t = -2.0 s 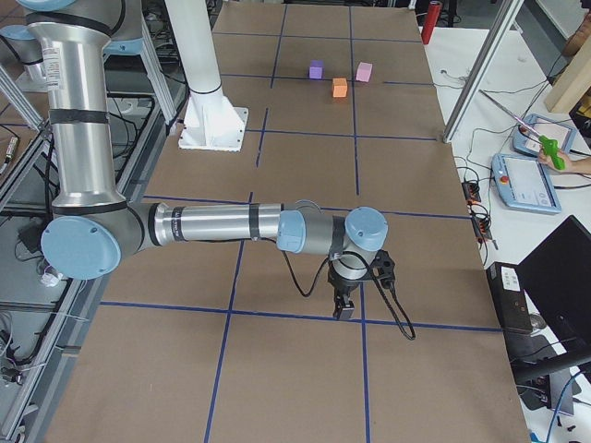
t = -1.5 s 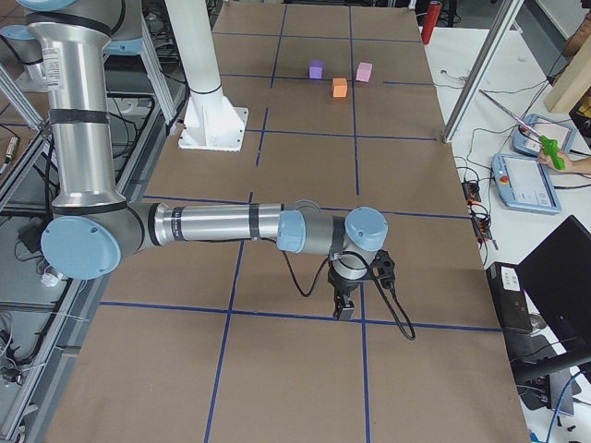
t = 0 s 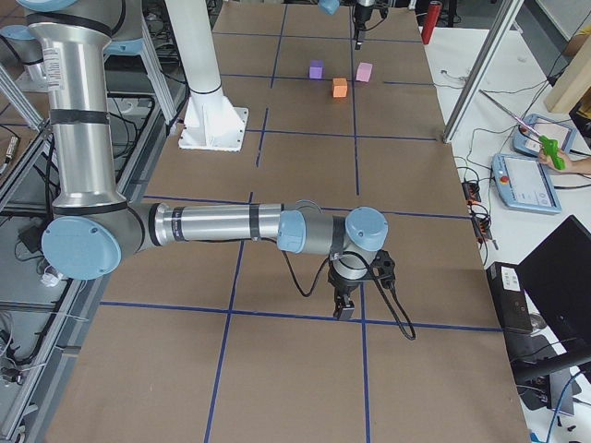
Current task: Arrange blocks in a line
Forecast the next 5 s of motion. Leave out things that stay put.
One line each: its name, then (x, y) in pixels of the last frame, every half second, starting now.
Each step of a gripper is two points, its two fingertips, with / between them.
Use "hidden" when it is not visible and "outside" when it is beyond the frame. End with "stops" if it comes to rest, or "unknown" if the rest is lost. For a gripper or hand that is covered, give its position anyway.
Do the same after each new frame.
orange block: (340, 88) (340, 88) (340, 88) (340, 88) (340, 88) (340, 88) (340, 88) (340, 77) (341, 56) (342, 35) (343, 38)
robot's left gripper: (351, 46)/(353, 55) (349, 64)/(350, 74) (342, 75)/(343, 86) (338, 78)/(339, 89) (335, 80)/(336, 91) (336, 83)/(337, 94) (335, 85)/(336, 95) (341, 80)/(342, 86) (342, 49)/(342, 56) (340, 33)/(339, 40) (337, 38)/(336, 44)

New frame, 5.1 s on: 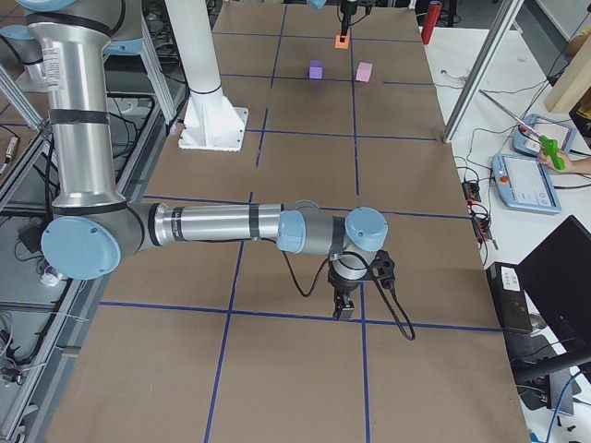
orange block: (343, 40) (342, 50) (339, 61) (336, 69) stops
robot's left gripper: (339, 41)/(338, 46) (336, 57)/(336, 63) (332, 67)/(331, 72) (332, 69)/(332, 74) (333, 70)/(332, 75) (334, 67)/(332, 75) (336, 64)/(334, 72) (343, 43)/(342, 52) (346, 9)/(343, 18) outside outside

